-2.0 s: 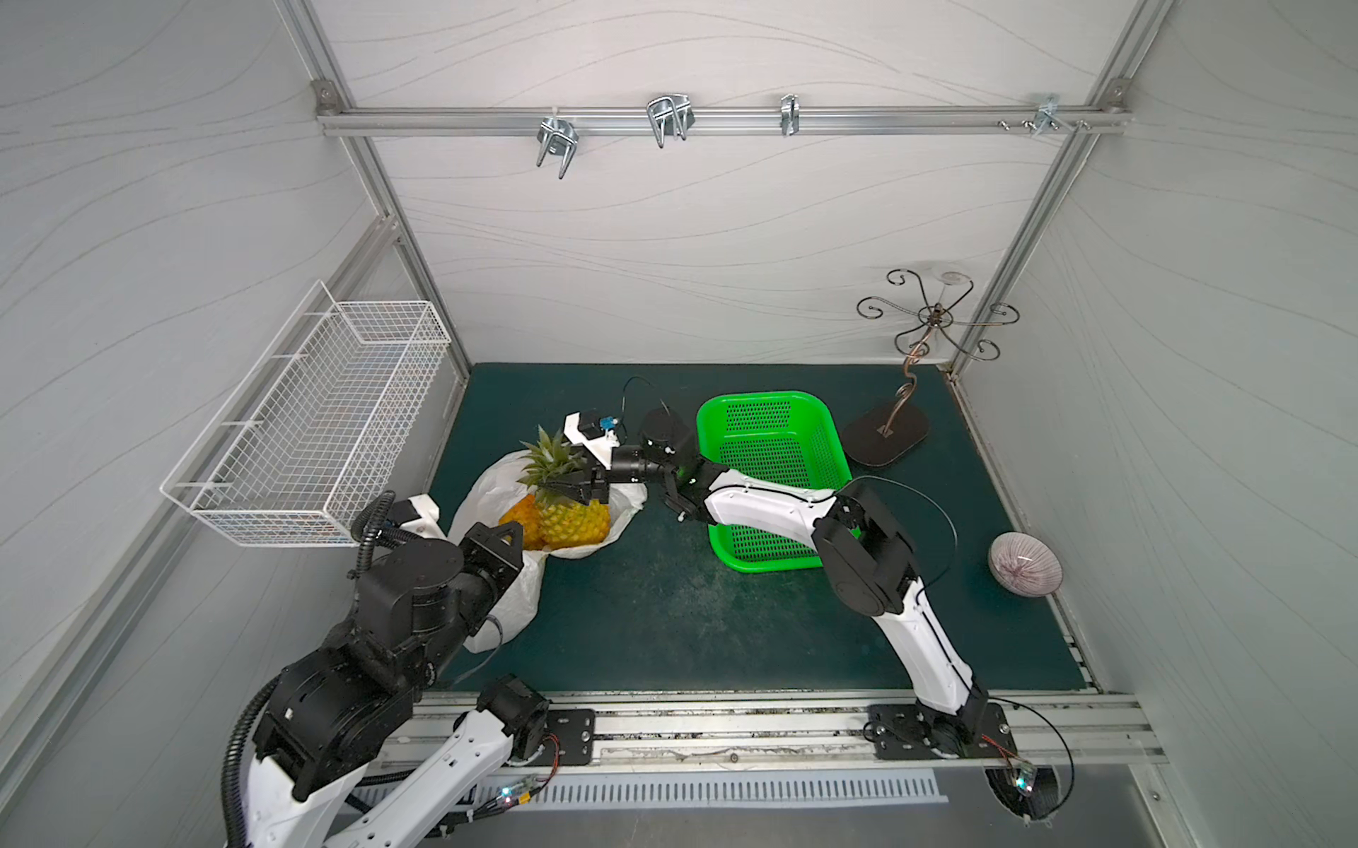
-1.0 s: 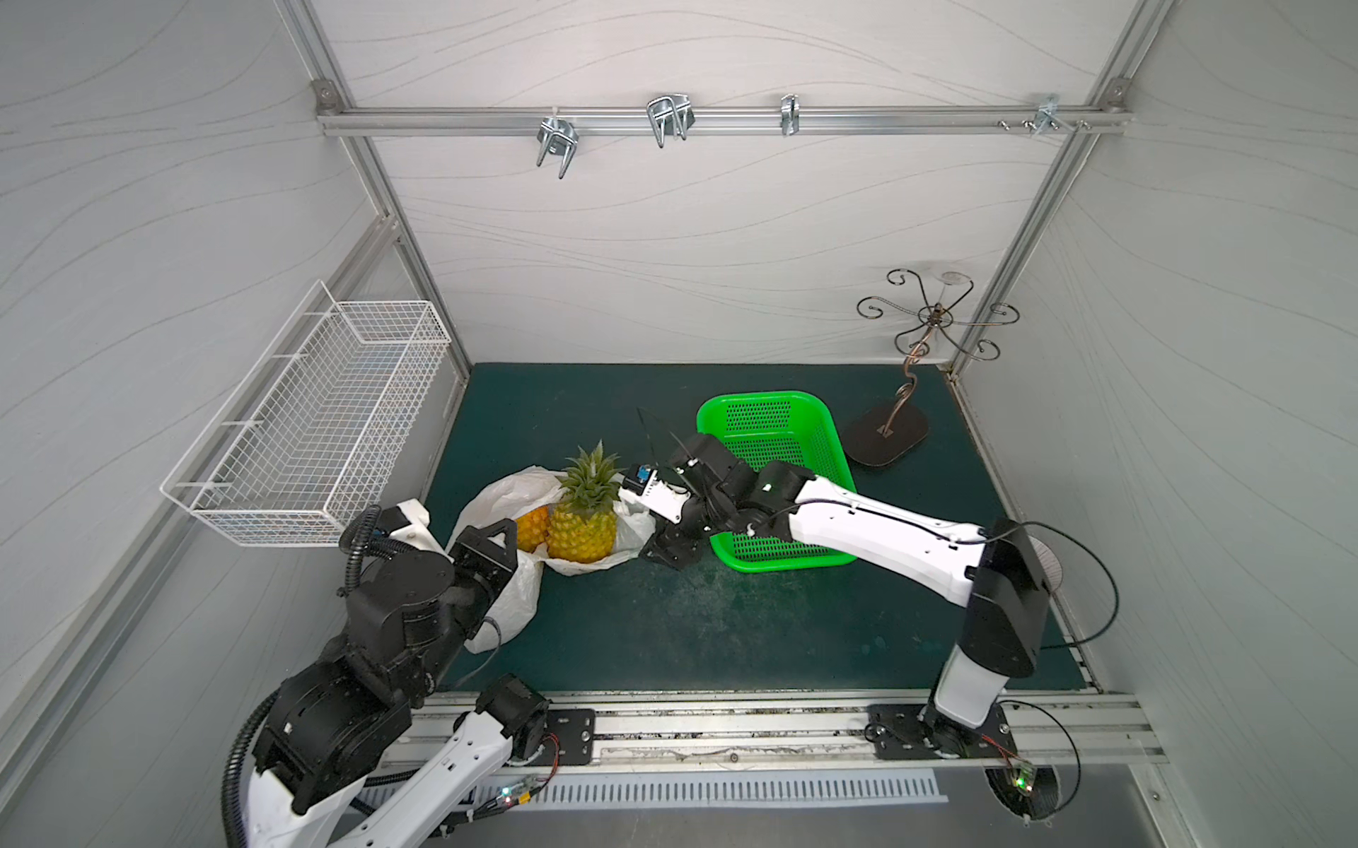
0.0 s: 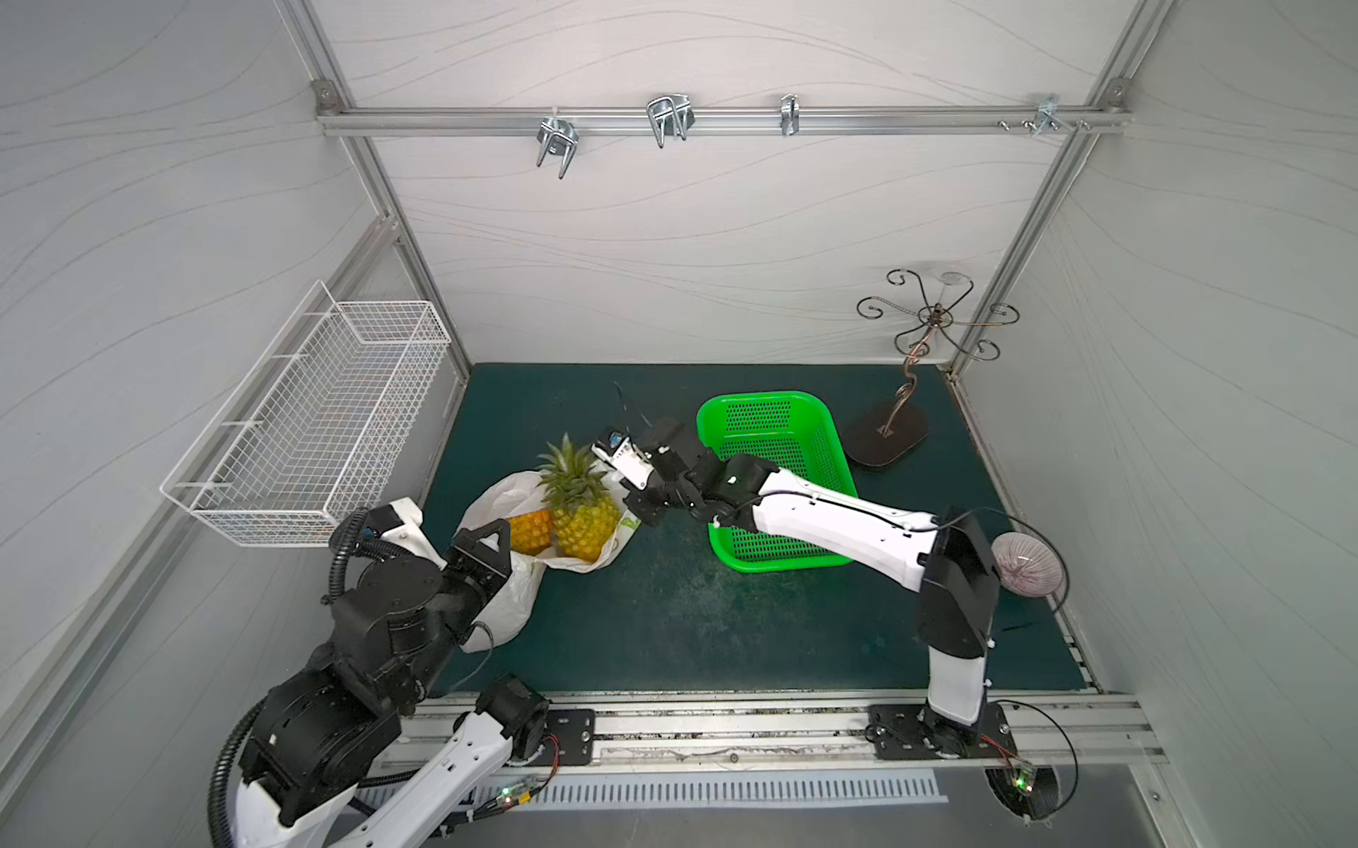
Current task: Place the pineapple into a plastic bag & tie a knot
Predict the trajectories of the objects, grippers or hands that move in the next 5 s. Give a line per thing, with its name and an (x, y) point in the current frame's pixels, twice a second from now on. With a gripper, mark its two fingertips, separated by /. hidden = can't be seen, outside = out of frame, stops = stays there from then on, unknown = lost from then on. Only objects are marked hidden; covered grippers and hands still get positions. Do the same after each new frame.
yellow pineapple: (579, 511) (606, 519) (632, 527) (661, 537) (684, 545) (694, 550) (690, 556) (681, 560) stops
orange pineapple: (526, 532) (554, 542) (581, 552) (622, 548) (656, 538) (669, 539) (668, 544) stops
white plastic bag with lemon print: (537, 549) (570, 542) (602, 535) (642, 532) (668, 539) (674, 547) (673, 551) stops
green plastic basket: (779, 479) (788, 481) (796, 483) stops
robot's left gripper: (507, 520)/(507, 520) (519, 457)/(520, 457) (548, 415)/(548, 415) (583, 426)/(583, 426) (604, 448)/(605, 448) (629, 453)/(629, 453) stops
robot's right gripper: (624, 480)/(625, 479) (655, 384)/(655, 384) (681, 390)/(682, 390) (718, 429)/(718, 429) (731, 439)/(732, 439) (764, 484)/(789, 446) (798, 543)/(803, 468) (745, 575)/(719, 500) (703, 556)/(685, 483) (664, 600)/(648, 530) (659, 558)/(657, 485)

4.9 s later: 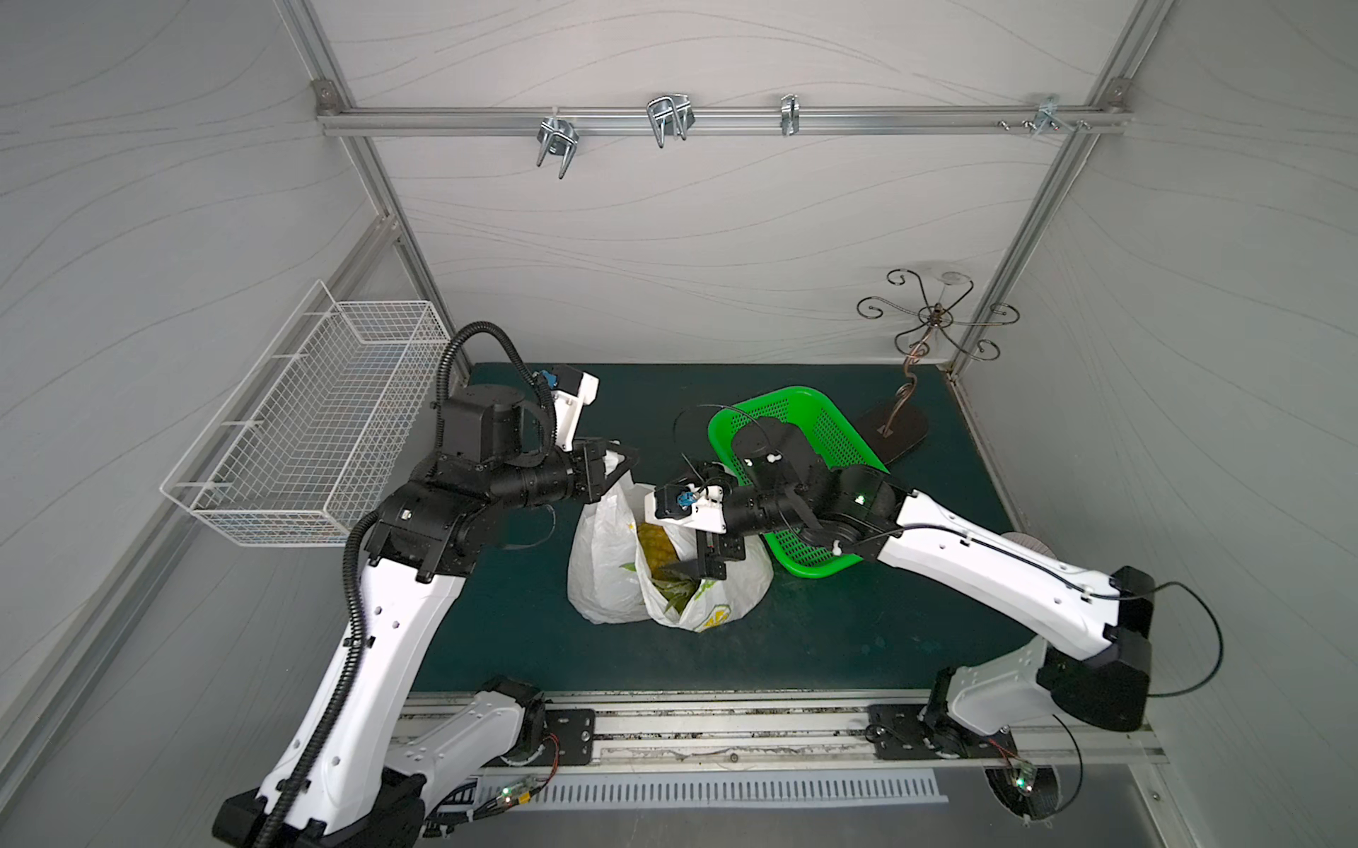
robot's left gripper: (637, 455)/(637, 455) (637, 456)/(637, 456) (636, 456)/(637, 456) (592, 461)/(639, 489) (557, 474)/(603, 532) (550, 449)/(592, 501) (577, 442)/(607, 480) (596, 451)/(596, 451) (606, 441)/(606, 441) (647, 444)/(647, 444) (678, 475)/(678, 476)
robot's right gripper: (661, 566)/(657, 493) (667, 538)/(676, 468) (694, 489)/(694, 489) (719, 459)/(719, 458) (736, 455)/(736, 455) (740, 459)/(740, 459) (740, 463)/(740, 463) (727, 441)/(727, 441) (719, 437)/(719, 437) (730, 458)/(730, 458) (744, 457)/(744, 457)

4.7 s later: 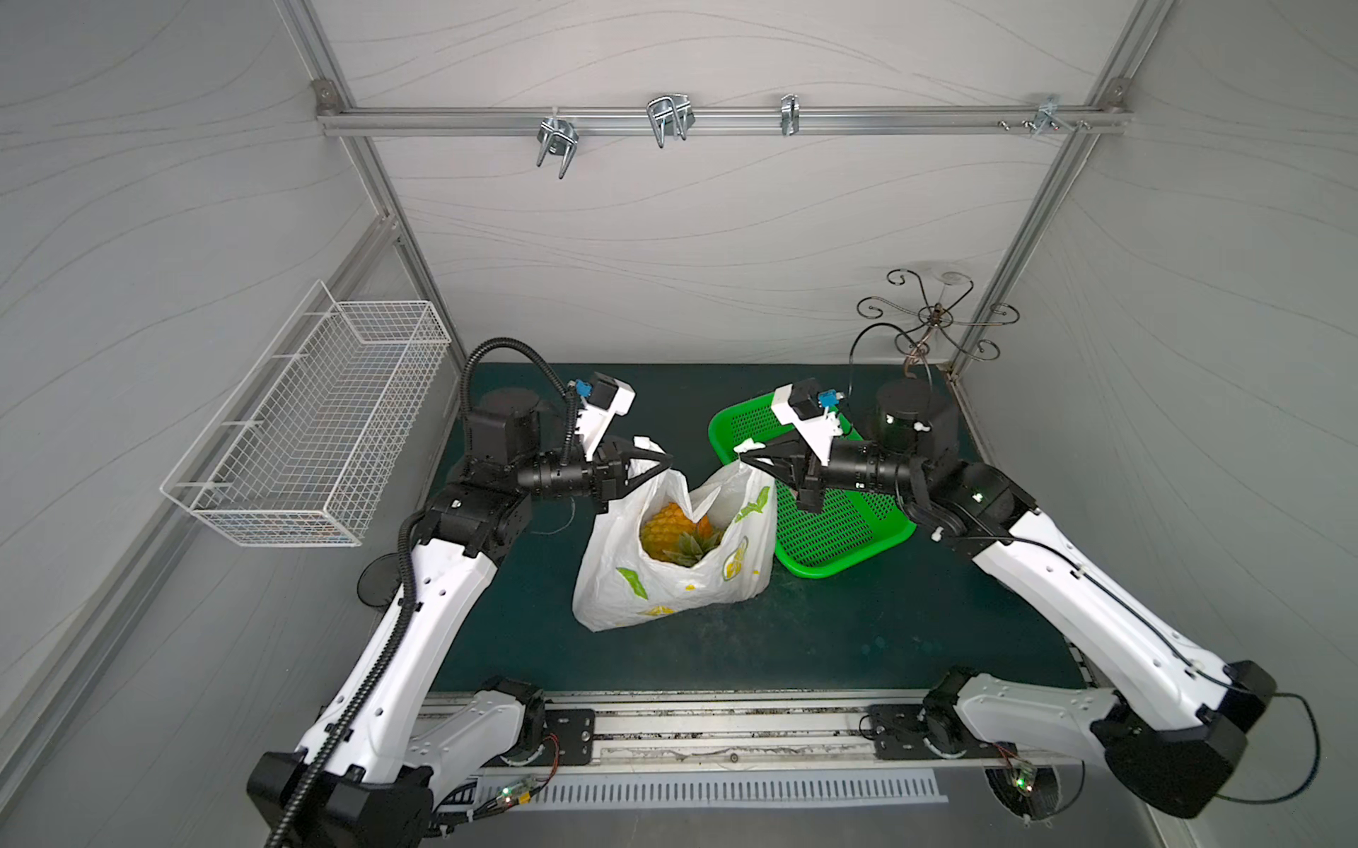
yellow pineapple: (679, 551) (687, 560) (690, 571) (690, 579) (690, 579) (679, 579) (679, 579) (680, 579) (683, 579) stops
orange pineapple: (664, 536) (670, 544) (673, 553) (673, 560) (673, 560) (676, 553) (680, 551) (681, 551) (681, 551) (681, 556) (683, 564)
white plastic bag with lemon print: (675, 547) (678, 559) (677, 569) (675, 575) stops
robot's left gripper: (671, 461)/(671, 461) (677, 480)/(677, 481) (672, 509)/(672, 509) (670, 512)/(670, 512) (669, 512)/(669, 512) (651, 484)/(668, 524) (601, 517)/(628, 579) (619, 525)/(639, 587) (652, 515)/(663, 581) (667, 537)/(668, 540) (665, 513)/(665, 514)
robot's right gripper: (741, 454)/(741, 454) (741, 472)/(741, 472) (755, 536)/(752, 476) (742, 573)/(727, 490) (716, 572)/(701, 519) (723, 503)/(723, 503) (730, 489)/(730, 488) (732, 492)/(732, 491) (733, 494)/(732, 493) (734, 494)/(734, 493) (716, 542)/(716, 541)

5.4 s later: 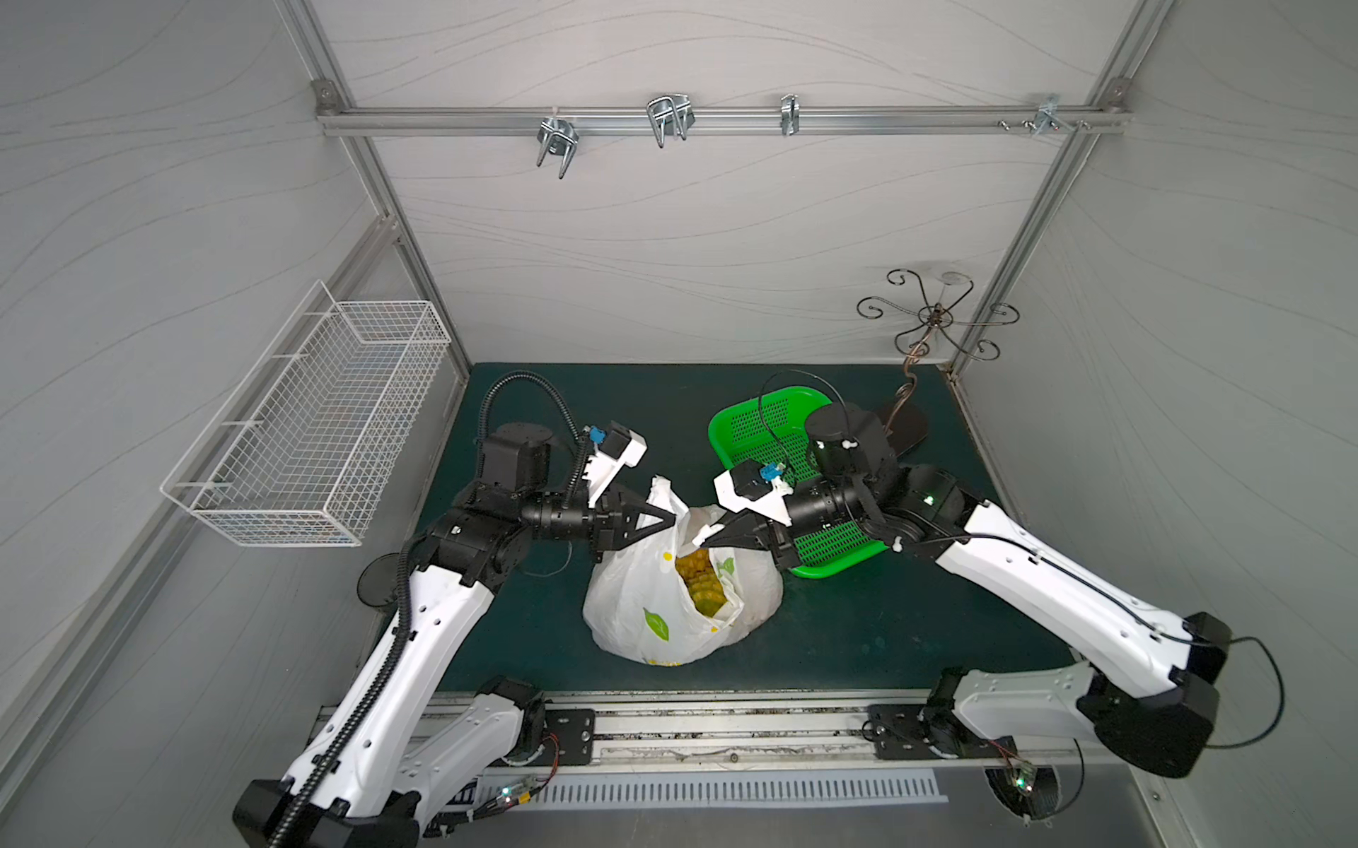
robot's left gripper: (675, 519)/(675, 520) (693, 529)/(693, 529) (694, 528)/(694, 529) (694, 529)/(694, 529) (696, 525)/(696, 525) (696, 521)/(697, 526) (657, 505)/(672, 553) (719, 531)/(734, 595) (737, 525)/(755, 584) (741, 527)/(758, 579) (746, 553)/(746, 554)
robot's right gripper: (698, 545)/(698, 545) (676, 574)/(668, 543) (750, 508)/(752, 458) (695, 490)/(701, 471) (680, 507)/(681, 499) (675, 504)/(676, 503) stops

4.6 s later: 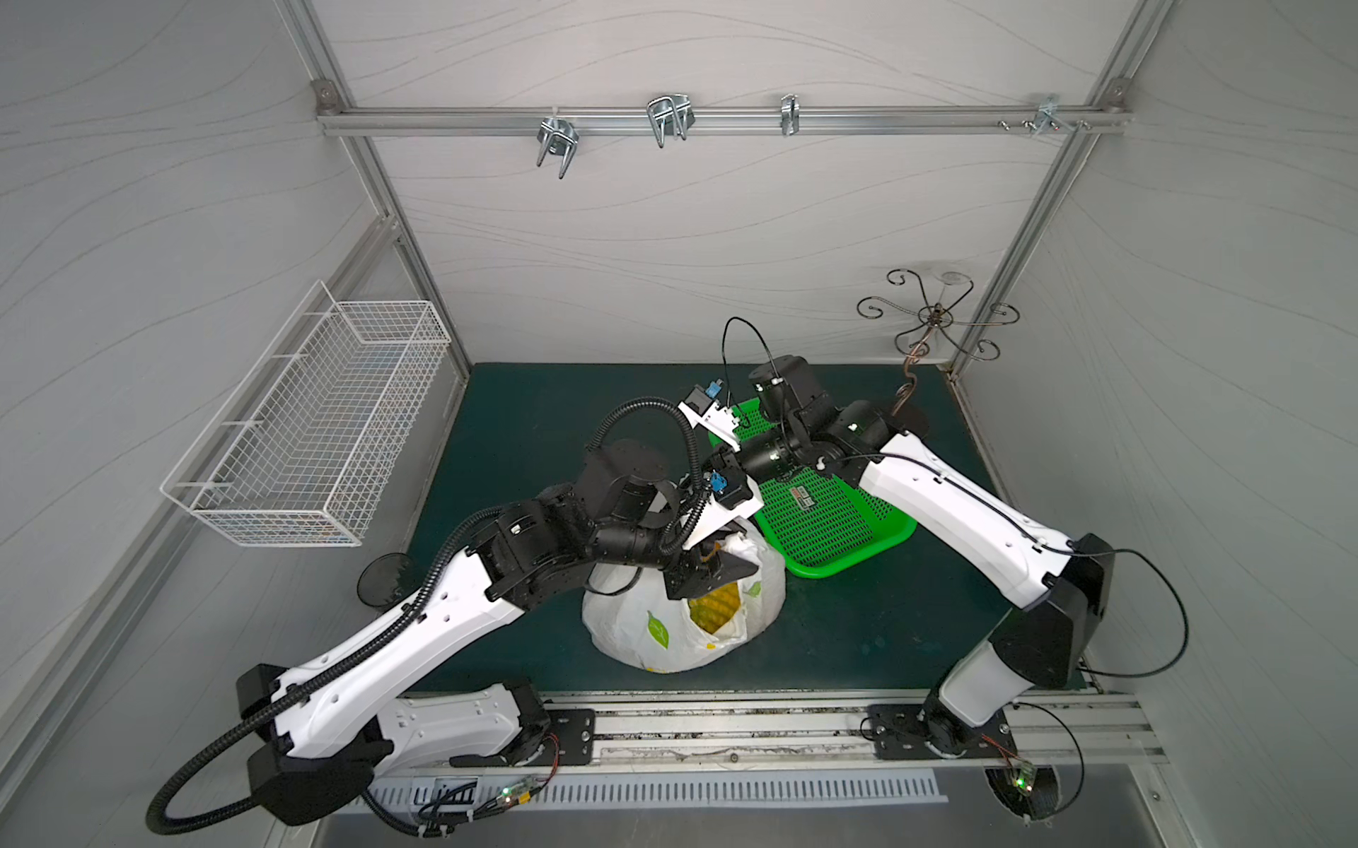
robot's left gripper: (746, 536)/(756, 571) (738, 554)/(738, 555) (714, 539)/(714, 539) (705, 533)/(705, 533) (702, 541)/(702, 541) (706, 538)/(706, 539) (715, 531)/(715, 531) (711, 532)/(711, 532) (707, 531)/(707, 531) (684, 533)/(689, 539) (653, 533)/(678, 575)
robot's right gripper: (673, 499)/(673, 499) (676, 495)/(676, 495) (688, 498)/(688, 498) (697, 493)/(697, 493) (708, 491)/(708, 491) (707, 538)/(707, 538) (705, 563)/(705, 562) (707, 566)/(707, 566) (711, 562)/(711, 561) (702, 559)/(702, 559) (698, 571)/(698, 570)

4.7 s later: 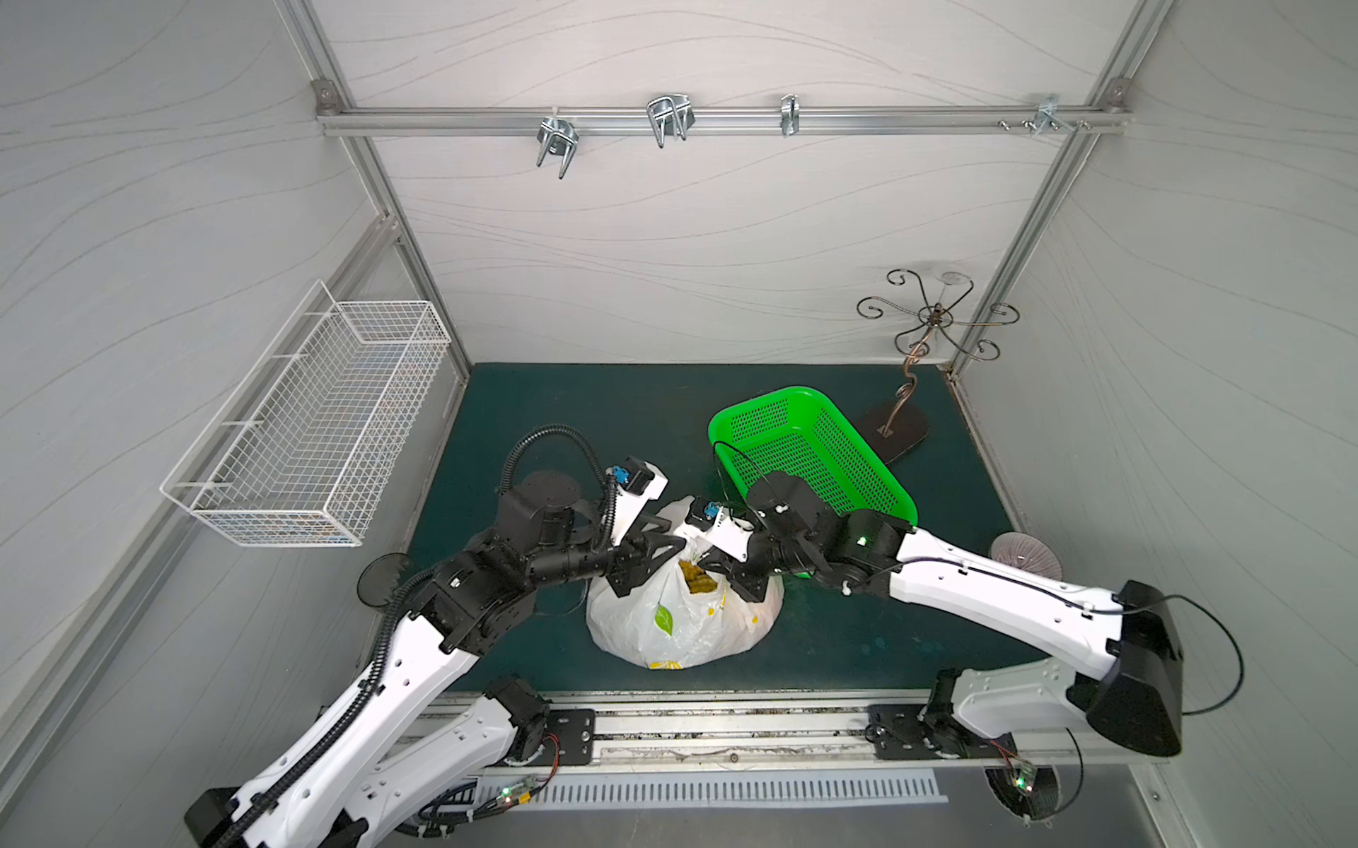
robot's left gripper: (672, 526)/(686, 544) (661, 530)/(689, 587) (672, 534)/(695, 590) (683, 545)/(692, 571) (670, 542)/(685, 574) (677, 546)/(691, 578) (686, 562)/(686, 563) (687, 556)/(687, 557) (690, 556)/(690, 556) (687, 552)/(689, 557) (679, 550)/(690, 575)
robot's right gripper: (700, 564)/(700, 564) (697, 573)/(697, 573) (697, 576)/(697, 575) (698, 577)/(698, 577) (698, 578)/(698, 577) (696, 578)/(696, 577) (697, 578)/(697, 577) (714, 563)/(714, 563) (721, 531)/(721, 530) stops

